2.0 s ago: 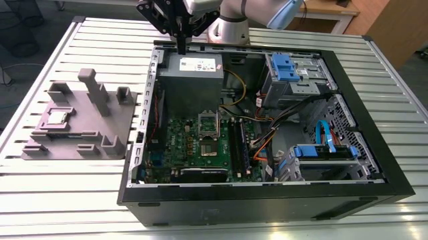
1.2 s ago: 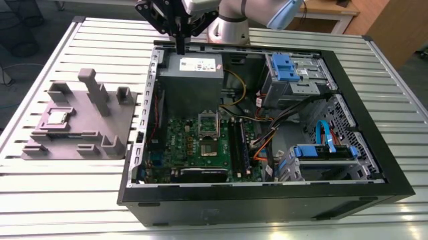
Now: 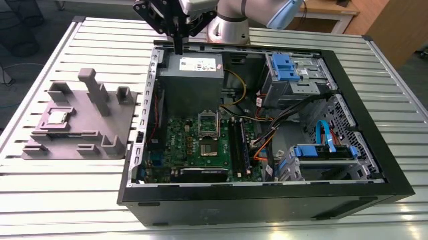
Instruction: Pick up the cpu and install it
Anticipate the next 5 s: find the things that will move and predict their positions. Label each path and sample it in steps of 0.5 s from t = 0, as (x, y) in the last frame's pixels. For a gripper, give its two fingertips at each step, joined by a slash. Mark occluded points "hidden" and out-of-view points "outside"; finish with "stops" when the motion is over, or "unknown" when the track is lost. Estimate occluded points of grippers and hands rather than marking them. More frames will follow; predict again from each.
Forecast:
gripper: (181, 54)/(181, 54) (180, 54)/(180, 54) (179, 54)/(179, 54) (178, 54)/(178, 54) (177, 55)/(177, 55) (176, 55)/(176, 55) (175, 55)/(175, 55) stops

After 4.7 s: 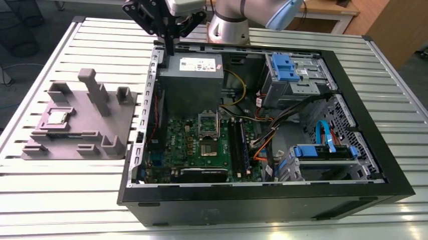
gripper: (173, 55)/(172, 55) (172, 55)/(172, 55) (171, 55)/(171, 55) (170, 55)/(170, 55) (169, 55)/(169, 55) (169, 55)/(169, 55) (168, 55)/(168, 55) (167, 55)/(166, 55) (165, 56)/(165, 56) stops

